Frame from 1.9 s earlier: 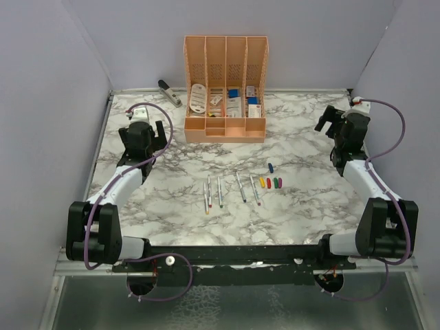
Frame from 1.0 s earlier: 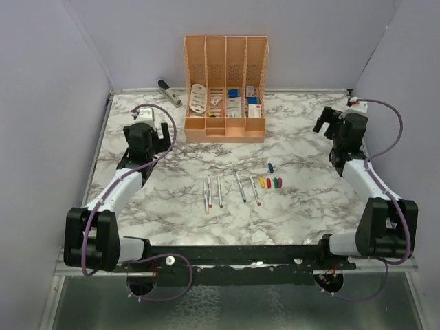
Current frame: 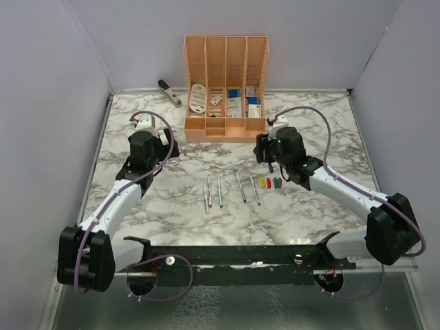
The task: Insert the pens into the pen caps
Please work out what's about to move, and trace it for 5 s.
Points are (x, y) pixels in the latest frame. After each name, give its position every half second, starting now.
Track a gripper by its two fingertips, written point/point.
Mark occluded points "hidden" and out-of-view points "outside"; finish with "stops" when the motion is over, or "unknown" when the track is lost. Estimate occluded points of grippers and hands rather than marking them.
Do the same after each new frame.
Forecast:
white pen with yellow end: (206, 198) (206, 198) (206, 198) (206, 198) (206, 198) (205, 198) (201, 199) (199, 197) (196, 190) (192, 189) (191, 189)
white pen with red end: (210, 191) (210, 191) (210, 191) (210, 191) (210, 191) (215, 191) (219, 190) stops
white pen with green end: (220, 192) (220, 192) (220, 192) (220, 192) (220, 192) (221, 192) (227, 191) (234, 191) stops
robot's left gripper: (153, 147)/(176, 142) (167, 162)/(190, 159) (185, 185)/(205, 184) (188, 188)/(206, 187) (190, 191)/(208, 191) (191, 193)/(208, 193) (193, 194)/(204, 195) (199, 193)/(204, 194) (198, 181)/(200, 182) (192, 179)/(198, 180) (190, 190)/(196, 191)
robot's right gripper: (255, 149)/(267, 146) (250, 148)/(263, 145) (255, 131)/(269, 130) (258, 129)/(271, 127) (258, 129)/(272, 127) (258, 130)/(272, 129) (259, 130)/(272, 129) (260, 129)/(274, 129) (263, 130)/(277, 130) stops

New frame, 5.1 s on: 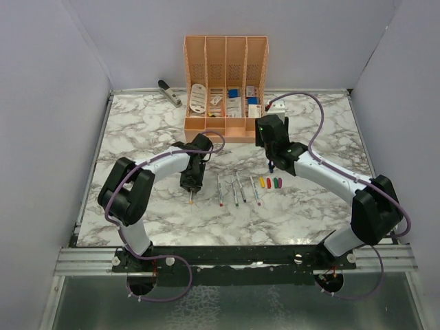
white pen with yellow end: (191, 189) (192, 189) (193, 189) (193, 188) (192, 186) (195, 164) (206, 150) (213, 152) (215, 152) stops
robot's left gripper: (191, 191)/(197, 192) (192, 191)/(197, 192) (192, 191)/(195, 191) (192, 190)/(194, 190) (192, 188)/(194, 189) (194, 165)/(196, 166) (207, 152)/(209, 152) (214, 152)/(215, 153) stops
robot's right gripper: (262, 133)/(277, 132) (262, 134)/(277, 134) (264, 135)/(279, 135) (265, 134)/(280, 134) (265, 146)/(272, 145) (264, 173)/(267, 173) (261, 178)/(266, 177) (259, 179)/(265, 177) (258, 179)/(263, 178) (259, 179)/(264, 178) (261, 182)/(266, 181)

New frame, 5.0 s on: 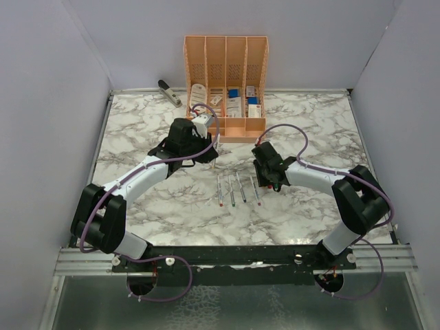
white pen with yellow end: (217, 151) (217, 151) (217, 152) (229, 155) stops
yellow pen cap: hidden hidden hidden (249, 120) (245, 121) (240, 124) (238, 126) (237, 127) stops
robot's left gripper: (216, 154)/(218, 155) (216, 154)/(218, 154) (217, 155)/(219, 155) (235, 160)/(236, 161) (235, 155)/(236, 156) stops
robot's right gripper: (261, 182)/(266, 181) (262, 181)/(264, 181) (250, 143)/(252, 142) (246, 122)/(247, 122) (245, 120)/(245, 119) (239, 125)/(240, 124) (238, 126)/(239, 125) (236, 128)/(237, 127) stops

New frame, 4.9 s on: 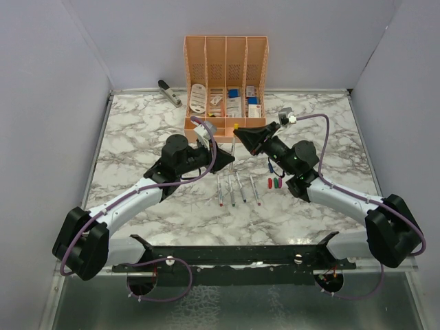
white pen with yellow end: (232, 155) (232, 154) (230, 150) (226, 147) (224, 147) (219, 147) (206, 157) (196, 165) (195, 170) (191, 166) (190, 164)
yellow pen cap: (236, 129) (234, 132) (230, 133) (227, 129) (224, 130) (220, 130) (207, 143) hidden (199, 156) hidden hidden
robot's left gripper: (233, 156)/(234, 157) (233, 155)/(234, 156) (230, 150)/(232, 151) (227, 147)/(228, 148) (224, 147)/(226, 148) (223, 146)/(224, 147) (209, 157)/(211, 158) (193, 167)/(195, 167) (194, 171)/(196, 171) (191, 169)/(194, 169) (188, 165)/(194, 166)
robot's right gripper: (235, 130)/(236, 129) (233, 135)/(233, 134) (229, 132)/(230, 132) (226, 132)/(227, 131) (223, 133)/(224, 133) (220, 130)/(222, 128) (228, 108)/(251, 102) (246, 109)/(271, 107) (249, 115)/(273, 113) (249, 118)/(273, 116) (249, 120)/(273, 118)

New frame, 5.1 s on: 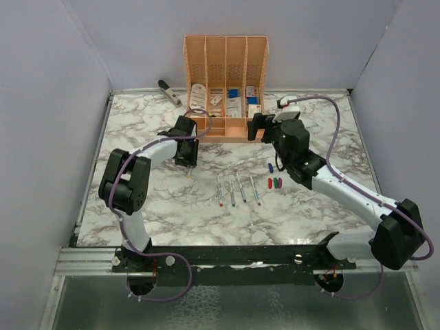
white pen with red end: (219, 190) (219, 190) (219, 190) (219, 190) (219, 190) (217, 189) (216, 188) (212, 185) (209, 186) stops
robot's left gripper: (187, 165)/(195, 165) (189, 152)/(197, 152) (212, 180)/(220, 182) (211, 184)/(222, 187) (215, 187)/(225, 190) (215, 188)/(223, 190) (213, 182)/(217, 184) (209, 175)/(215, 177) (205, 184)/(211, 186) (205, 187)/(210, 189) (206, 188)/(211, 190)
robot's right gripper: (249, 121)/(274, 119) (256, 125)/(281, 127) (265, 141)/(289, 144) (266, 145)/(289, 148) stops

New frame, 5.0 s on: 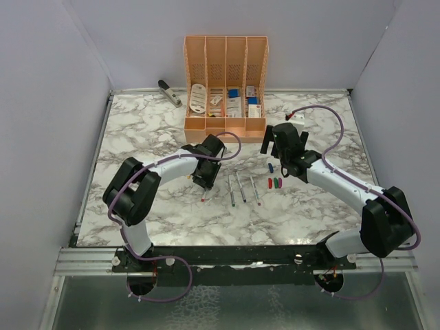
white pen with red end: (208, 186) (208, 186) (208, 186) (208, 186) (208, 181) (210, 168) (213, 158) (216, 158) stops
robot's left gripper: (206, 188)/(211, 190) (206, 188)/(211, 190) (206, 190)/(209, 191) (206, 190)/(208, 191) (207, 186)/(209, 187) (208, 171)/(210, 171) (215, 158)/(217, 159) (218, 158)/(220, 159) stops
robot's right gripper: (267, 143)/(290, 147) (266, 143)/(290, 147) (265, 138)/(289, 142) (267, 142)/(289, 146) (273, 173)/(287, 173) (272, 177)/(280, 177) (267, 182)/(273, 181) stops

